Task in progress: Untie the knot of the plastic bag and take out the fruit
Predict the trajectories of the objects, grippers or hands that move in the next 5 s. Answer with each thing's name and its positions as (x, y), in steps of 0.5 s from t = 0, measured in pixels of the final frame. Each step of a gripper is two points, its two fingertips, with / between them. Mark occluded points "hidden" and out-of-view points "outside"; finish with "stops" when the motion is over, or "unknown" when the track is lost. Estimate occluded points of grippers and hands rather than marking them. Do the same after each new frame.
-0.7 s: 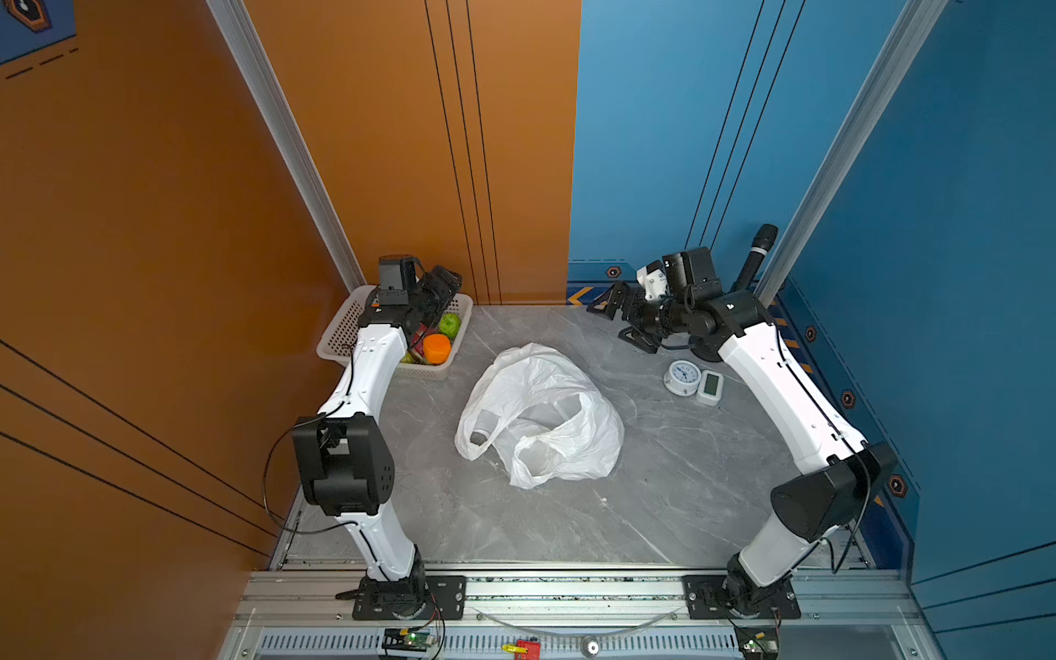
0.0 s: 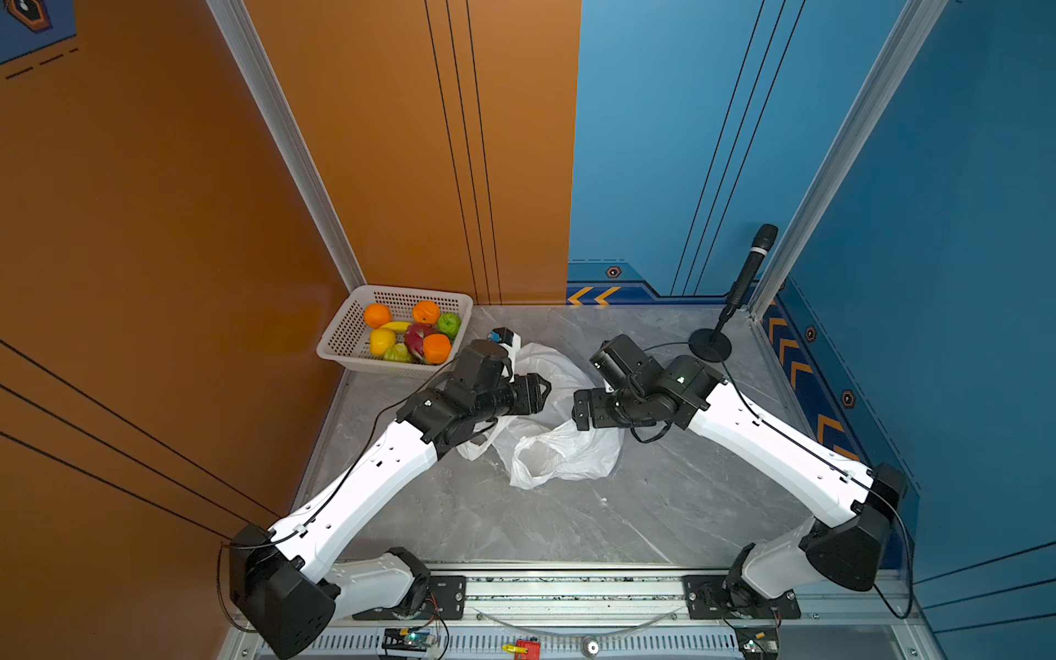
white plastic bag: (541, 416) (551, 414) (557, 415) (558, 417) (563, 416) (563, 416) (566, 415) (573, 417) (578, 418) (575, 418) (569, 417)
orange fruit: hidden (597, 442) (603, 448) (607, 454) (607, 455) (607, 444) (611, 435) (612, 428) (606, 411) (575, 369) (512, 329)
robot's left gripper: (525, 388)/(550, 386) (556, 427)/(580, 437) (577, 425)/(603, 437) (588, 431)/(613, 443) (590, 435)/(614, 457) (586, 441)/(607, 464) (592, 435)/(608, 451) (593, 438)/(609, 456) (599, 413)/(615, 433) (576, 371)/(595, 386) (504, 323)/(526, 327)
robot's right gripper: (574, 415)/(620, 412) (617, 439)/(656, 437) (622, 473)/(653, 473) (621, 478)/(652, 480) (626, 474)/(656, 481) (628, 476)/(658, 483) (629, 473)/(660, 482) (639, 459)/(668, 473) (630, 430)/(668, 453) (631, 376)/(658, 402) (614, 354)/(639, 380)

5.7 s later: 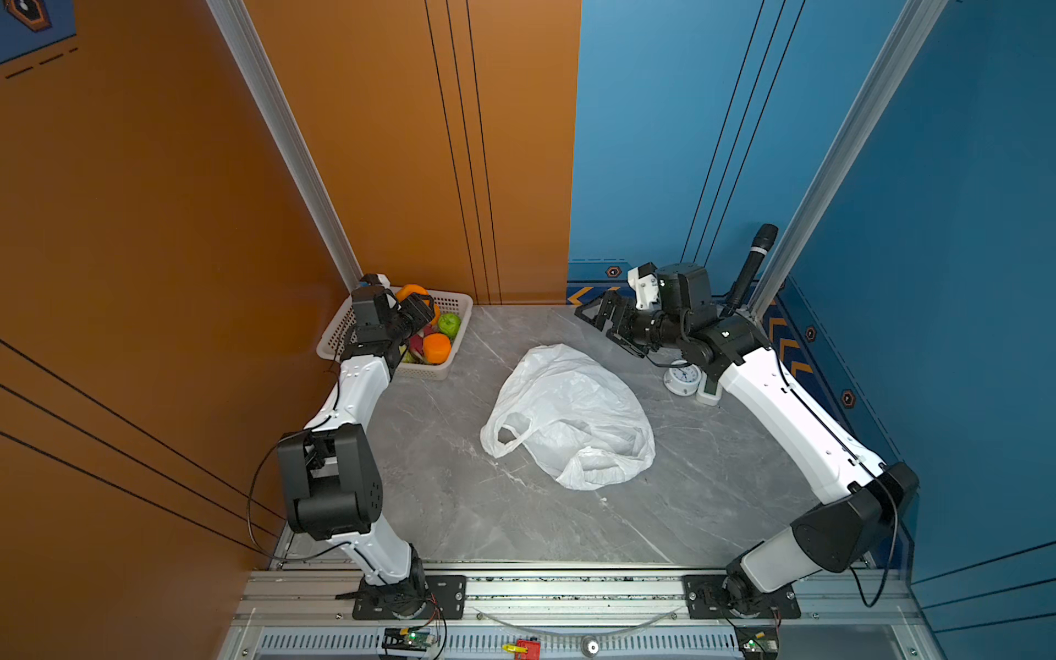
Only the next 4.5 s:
robot's left gripper: (418, 311)/(432, 299) (401, 309)/(406, 291) (402, 311)/(404, 293) (403, 318)/(405, 292) (404, 315)/(410, 283) (440, 311)/(454, 278) (471, 344)/(510, 339) (421, 411)/(464, 414) (413, 404)/(452, 402) (419, 398)/(457, 397)
robot's right gripper: (577, 312)/(606, 333) (583, 302)/(610, 326) (582, 294)/(607, 319) (586, 290)/(610, 317) (588, 291)/(612, 318) (626, 296)/(651, 324) (686, 354)/(720, 380) (706, 416)/(751, 428) (683, 406)/(723, 410) (682, 396)/(723, 400)

